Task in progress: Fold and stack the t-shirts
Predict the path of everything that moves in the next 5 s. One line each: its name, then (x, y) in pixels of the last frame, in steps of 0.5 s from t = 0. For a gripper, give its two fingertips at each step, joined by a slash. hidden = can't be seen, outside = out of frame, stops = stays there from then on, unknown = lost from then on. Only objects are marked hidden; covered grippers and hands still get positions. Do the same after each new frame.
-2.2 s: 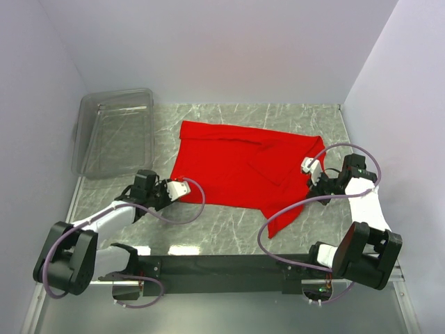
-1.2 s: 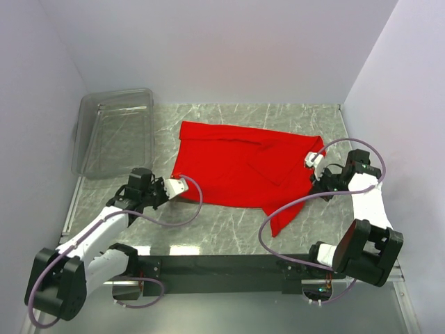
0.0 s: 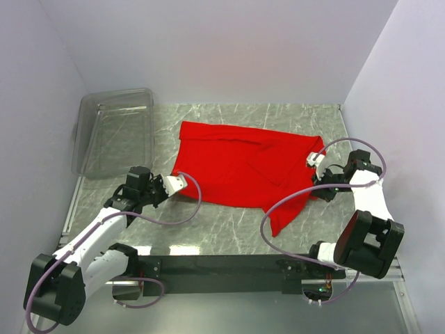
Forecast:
red t-shirt: (250, 170) (251, 169) (252, 166) (252, 163) (252, 161) stops
robot's left gripper: (168, 190)/(168, 190) (169, 185)/(169, 185) (171, 178)/(171, 178) (175, 169)/(175, 169) (175, 164)/(175, 164) (175, 164)/(175, 164) (175, 165)/(175, 165) (174, 164)/(174, 164) (177, 162)/(177, 162) (177, 153)/(181, 156) (160, 132)/(177, 143)
robot's right gripper: (311, 194)/(311, 194) (313, 194)/(313, 194) (315, 186)/(315, 186) (316, 183)/(316, 183) (315, 182)/(315, 182) (314, 181)/(314, 181) (314, 180)/(314, 180) (314, 176)/(314, 176) (314, 175)/(314, 175) (314, 172)/(318, 171) (304, 176)/(308, 172)

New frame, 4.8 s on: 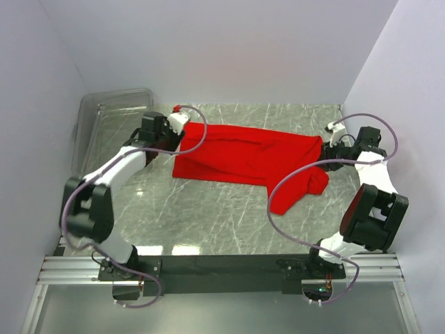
robot's left gripper: (169, 137)/(178, 144) (149, 150)/(172, 157) (148, 159)/(170, 161) (147, 159)/(170, 161) (149, 160)/(171, 162) (150, 161)/(172, 163) (152, 161)/(174, 163) (153, 161)/(174, 163) (154, 164)/(175, 165) stops
robot's right gripper: (314, 164)/(318, 162) (288, 208)/(288, 201) (283, 215)/(283, 211) (282, 199)/(282, 199) (284, 162)/(284, 162) (287, 144)/(287, 144) (293, 133)/(300, 130) (284, 168)/(288, 162) (279, 171)/(283, 164) (278, 167)/(283, 160) (278, 165)/(281, 160)

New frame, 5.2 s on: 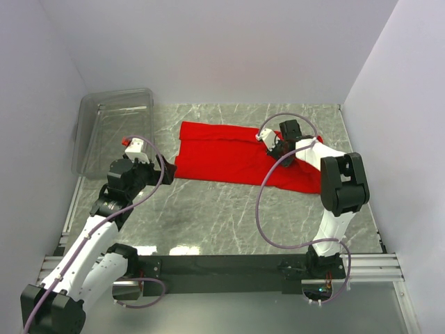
robot's right gripper: (279, 163)/(280, 163) (281, 156)/(281, 156) (293, 143)/(293, 143) (296, 136)/(296, 136) (303, 134)/(303, 134) (301, 142)/(307, 139) (295, 166)/(301, 163) (297, 163)/(301, 161) (301, 163)/(301, 163) (312, 162)/(312, 162) (312, 159)/(317, 157)

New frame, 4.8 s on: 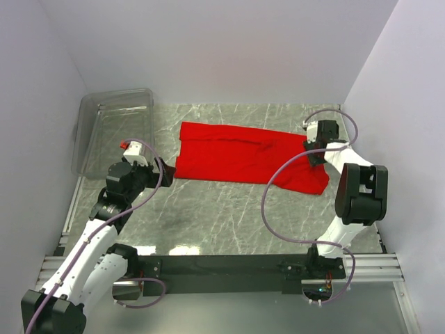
robot's left gripper: (153, 166)/(174, 168) (156, 170)/(176, 170) (157, 171)/(177, 172) (160, 174)/(180, 174) (163, 186)/(181, 181) (163, 191)/(181, 185) (166, 183)/(181, 178) (173, 175)/(180, 172) (176, 176)/(176, 176) (175, 174)/(175, 174) (172, 172)/(172, 172)
robot's right gripper: (313, 163)/(319, 161) (305, 150)/(309, 149) (302, 154)/(302, 154) (316, 164)/(317, 164) (315, 180)/(321, 177) (319, 191)/(326, 189) (315, 191)/(321, 188) (314, 190)/(320, 188) (314, 190)/(320, 188) (318, 189)/(318, 188) (326, 189)/(326, 189)

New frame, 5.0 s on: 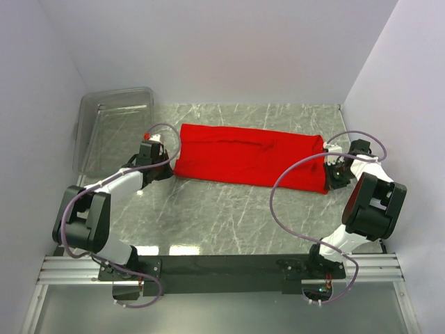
red t-shirt: (252, 158) (253, 161) (257, 170) (260, 175) (260, 175) (260, 175) (260, 175) (260, 175) (260, 175) (261, 173) (260, 167)
robot's left gripper: (173, 172)/(173, 172) (170, 177)/(170, 177) (175, 197)/(175, 197) (166, 193)/(178, 190) (167, 172)/(184, 169) (164, 164)/(180, 160) (162, 161)/(177, 158) stops
robot's right gripper: (325, 189)/(325, 189) (332, 190)/(332, 190) (339, 195)/(339, 195) (342, 185)/(352, 183) (332, 168)/(343, 165) (325, 149)/(336, 147) (305, 139)/(319, 136) (313, 135)/(325, 133) (316, 144)/(322, 143) (317, 139)/(317, 139) (301, 110)/(301, 110)

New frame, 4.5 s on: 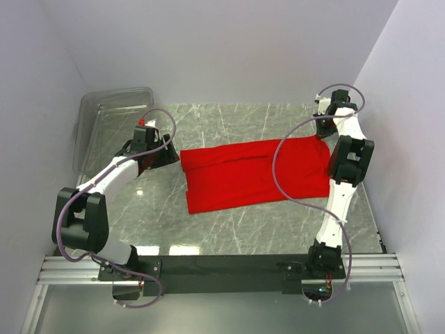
red t-shirt: (261, 173) (260, 167) (259, 161) (259, 158) (259, 158) (259, 158) (261, 161) (266, 176) (268, 182) (266, 183) (261, 185)
robot's left gripper: (164, 162)/(178, 158) (163, 159)/(178, 154) (160, 154)/(176, 150) (141, 153)/(159, 146) (137, 165)/(156, 159) (136, 170)/(154, 163) (138, 172)/(156, 165) (159, 187)/(173, 180) (185, 203)/(199, 199) (198, 209)/(209, 208) (207, 211)/(207, 211)
robot's right gripper: (317, 138)/(317, 138) (300, 109)/(300, 109) (283, 108)/(294, 100) (248, 201)/(244, 186) (223, 222)/(217, 207) (216, 219)/(213, 209) (224, 223)/(224, 223) (261, 249)/(261, 249) (261, 218)/(259, 201) (288, 166)/(299, 158) (302, 155)/(315, 151)

